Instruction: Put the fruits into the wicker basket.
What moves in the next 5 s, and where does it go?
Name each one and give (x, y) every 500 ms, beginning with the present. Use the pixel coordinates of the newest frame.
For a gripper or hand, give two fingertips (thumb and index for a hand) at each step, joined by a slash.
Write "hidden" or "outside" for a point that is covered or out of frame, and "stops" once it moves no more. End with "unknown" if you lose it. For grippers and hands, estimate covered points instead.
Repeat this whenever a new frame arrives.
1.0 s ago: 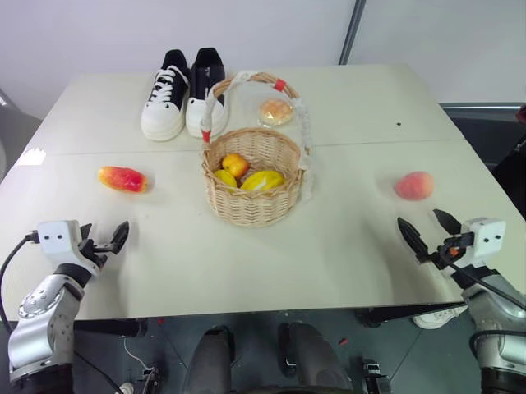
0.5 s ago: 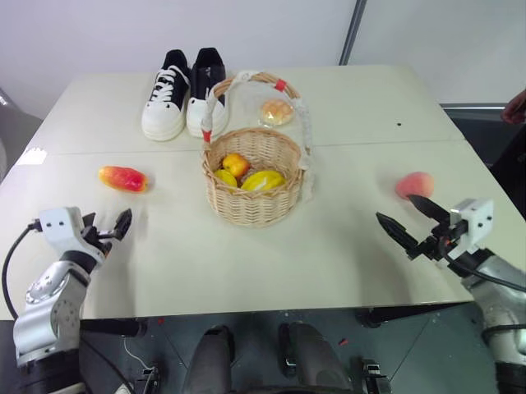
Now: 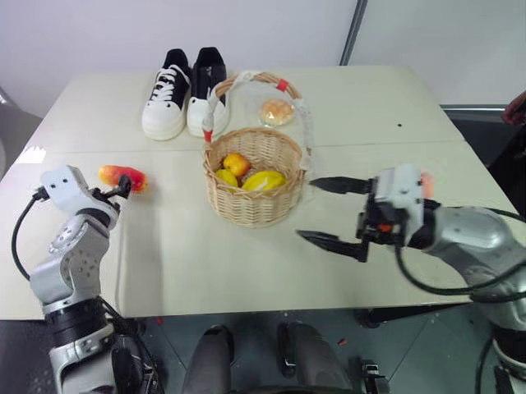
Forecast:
red-yellow mango: (122, 179) (122, 177) (121, 175) (114, 176) (169, 171) (224, 166) (256, 159) (255, 159) (251, 160) hidden (253, 158)
pink peach: (414, 186) (414, 186) (414, 186) (414, 186) hidden hidden (413, 185) (410, 179) (357, 162) (251, 157) (241, 176)
left gripper: (92, 187)/(124, 175) (98, 180)/(128, 175) (104, 173)/(132, 175) (104, 169)/(130, 176) (153, 156)/(179, 171) (203, 143)/(227, 166) (243, 141)/(264, 170) (248, 162)/(267, 193) (220, 173)/(240, 201) (196, 173)/(217, 199) (200, 171)/(221, 197)
right gripper: (296, 231)/(308, 182) (286, 232)/(299, 184) (276, 234)/(289, 185) (269, 234)/(282, 185) (295, 212)/(314, 172) (321, 190)/(346, 158) (362, 171)/(394, 153) (378, 174)/(406, 162) (335, 169)/(365, 150) (230, 164)/(257, 142) (273, 180)/(299, 149)
human hand: (513, 123)/(503, 119) (513, 123)/(503, 119) (513, 123)/(502, 119) (512, 122)/(501, 118) (513, 123)/(502, 119) (514, 123)/(503, 119) (513, 121)/(502, 117) (513, 119)/(503, 115) (513, 121)/(502, 116) (519, 132)/(509, 126) (512, 147)/(501, 141)

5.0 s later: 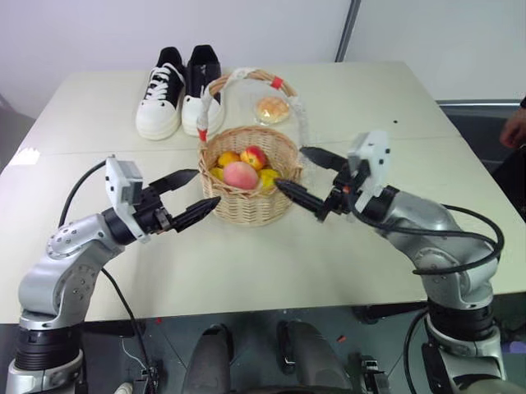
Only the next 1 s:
red-yellow mango: (253, 158) (255, 158) (390, 129)
pink peach: (241, 176) (242, 175) (364, 136)
wicker basket: (251, 160) (255, 159) (390, 125)
left gripper: (200, 171)/(221, 197) (207, 170)/(229, 196) (217, 168)/(238, 195)
right gripper: (273, 180)/(299, 149) (294, 139)/(301, 135) (430, 130)/(436, 118)

